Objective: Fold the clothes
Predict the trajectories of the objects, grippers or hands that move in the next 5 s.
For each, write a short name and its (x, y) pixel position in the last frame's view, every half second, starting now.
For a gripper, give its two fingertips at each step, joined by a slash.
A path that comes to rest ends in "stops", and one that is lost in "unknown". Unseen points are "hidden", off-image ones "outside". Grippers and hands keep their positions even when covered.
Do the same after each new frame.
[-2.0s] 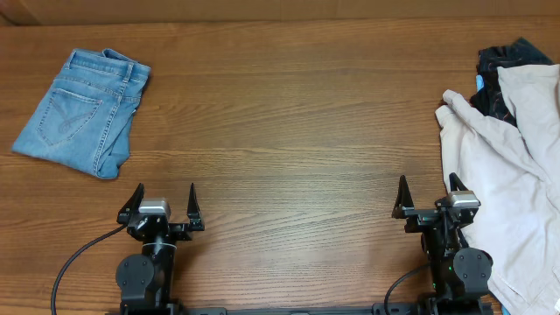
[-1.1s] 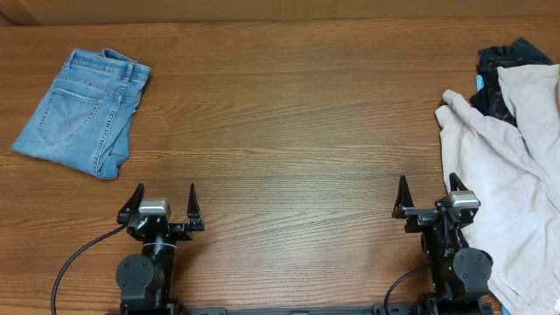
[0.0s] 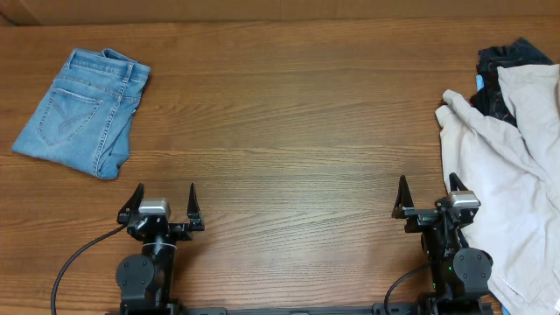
beige shorts: (516, 175) (516, 175) (516, 175) (516, 175) (516, 175) (516, 175) (516, 175) (503, 164) (482, 146) (459, 135) (454, 133)
robot's left gripper: (144, 185)/(192, 185) (144, 185)/(192, 185) (144, 186)/(192, 185) (137, 174)/(189, 177) (146, 156)/(194, 155) (164, 165)/(206, 162) (166, 166)/(207, 163) (166, 166)/(208, 163) (166, 162)/(207, 159) (165, 154)/(207, 152) (203, 151)/(241, 153)
robot's right gripper: (402, 177)/(449, 174) (402, 177)/(449, 174) (402, 177)/(449, 175) (425, 162)/(476, 166) (434, 130)/(485, 139) (420, 130)/(461, 138) (429, 136)/(457, 142) (456, 141)/(456, 141) (429, 106)/(429, 106) (323, 39)/(371, 32) (388, 109)/(436, 113)

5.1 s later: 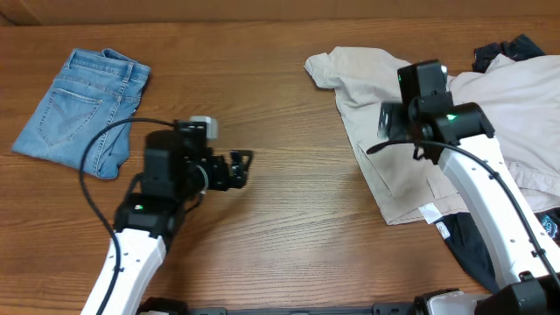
beige shorts: (453, 133) (453, 133) (453, 133) (453, 133) (425, 132) (378, 130) (378, 130) (373, 132) (367, 134) (271, 118) (271, 118)
robot's left gripper: (216, 151)/(254, 154) (281, 167)/(315, 172) (227, 149)/(262, 142) (203, 155)/(238, 142) (202, 153)/(238, 142) (200, 159)/(237, 150) (247, 182)/(281, 171) (274, 191)/(291, 179) (257, 169)/(258, 168) (151, 125)/(179, 96) (207, 205)/(238, 188)
robot's right gripper: (390, 125)/(438, 129) (404, 134)/(451, 146) (372, 177)/(414, 179) (373, 190)/(392, 190) (352, 168)/(353, 168) (305, 163)/(342, 152) (371, 124)/(417, 127) (378, 128)/(424, 132) (384, 127)/(430, 133) (387, 128)/(434, 135) (404, 125)/(452, 137)

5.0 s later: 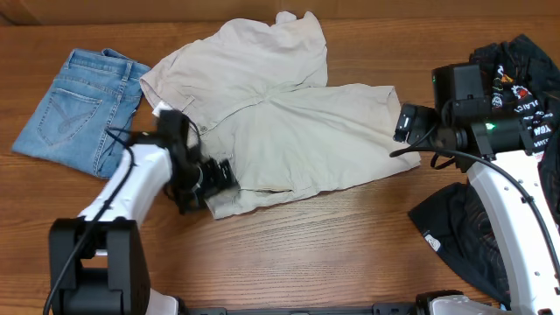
beige shorts: (271, 118) (271, 134) (270, 145) (267, 146) (268, 147) (269, 148) (269, 150) (263, 155) (256, 160) stops
robot's left gripper: (207, 205)/(238, 188) (226, 228)/(226, 228) (188, 246)/(189, 246) (187, 244)/(188, 243) (186, 244)/(188, 243) (174, 238)/(174, 238) (156, 236)/(156, 236) (125, 252)/(162, 229) (140, 200)/(177, 174) (145, 200)/(183, 175) (145, 200)/(184, 175)
robot's right gripper: (404, 125)/(452, 137) (404, 126)/(453, 137) (377, 162)/(419, 170) (366, 147)/(394, 152) (373, 139)/(375, 140) (399, 136)/(400, 136) (393, 136)/(412, 142) (362, 99)/(382, 100) (325, 112)/(344, 110) (325, 113)/(325, 113) (307, 85)/(327, 77)

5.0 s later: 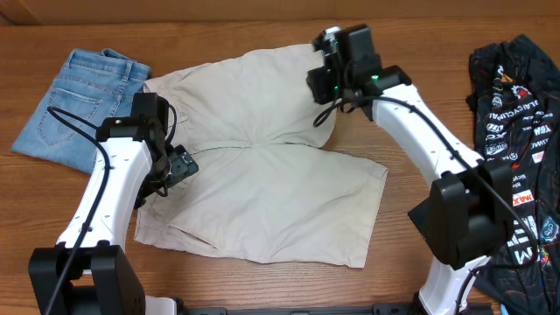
beige shorts: (257, 161) (258, 160) (257, 160) (256, 161) (257, 161) (266, 161) (277, 160) stops
robot's right gripper: (307, 85)/(327, 77) (349, 103)/(372, 103) (312, 114)/(336, 112) (300, 108)/(321, 105) (308, 100)/(308, 100) (361, 92)/(372, 90) (367, 114)/(392, 110) (354, 123)/(378, 122) (351, 113)/(351, 113) (363, 99)/(377, 98) (349, 110)/(374, 108)

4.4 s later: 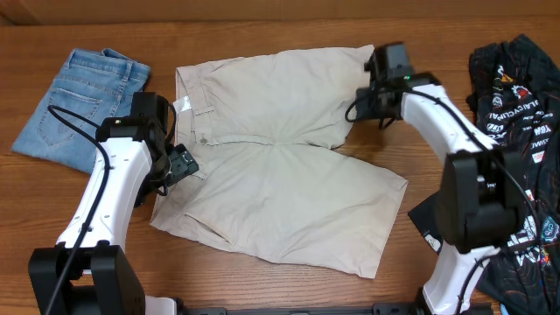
beige shorts: (277, 160) (277, 160) (277, 160) (278, 160) (283, 160) (284, 160) (284, 160) (284, 160) (295, 159) stops
robot's right gripper: (366, 106)/(368, 106) (351, 116)/(375, 114) (354, 103)/(354, 103) (377, 85)/(380, 85) (368, 111)/(396, 105) (354, 135)/(377, 131) (347, 118)/(371, 114) (358, 117)/(359, 116) (382, 109)/(383, 108) (380, 129)/(406, 124) (382, 152)/(398, 152)

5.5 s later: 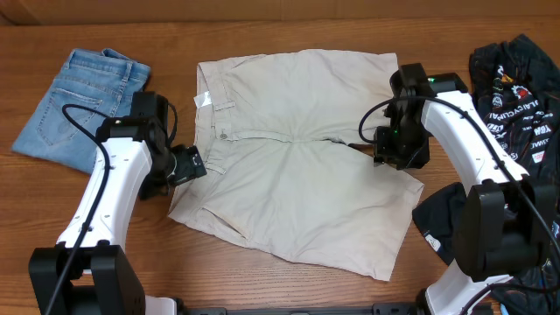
robot's left gripper: (164, 188)/(200, 173) (206, 182)/(236, 177) (210, 178)/(243, 173) (211, 150)/(244, 143) (189, 167)/(226, 155) (173, 208)/(211, 185) (186, 228)/(212, 199) (169, 223)/(198, 193) (170, 210)/(190, 188) (180, 205)/(182, 203) (174, 203)/(176, 201)
robot's right gripper: (375, 166)/(395, 168) (360, 189)/(376, 190) (354, 156)/(368, 157) (350, 123)/(363, 123) (350, 133)/(386, 134) (368, 140)/(412, 144) (369, 145)/(413, 151) (369, 145)/(413, 150) (369, 145)/(413, 151) (374, 166)/(418, 175) (357, 217)/(394, 238)

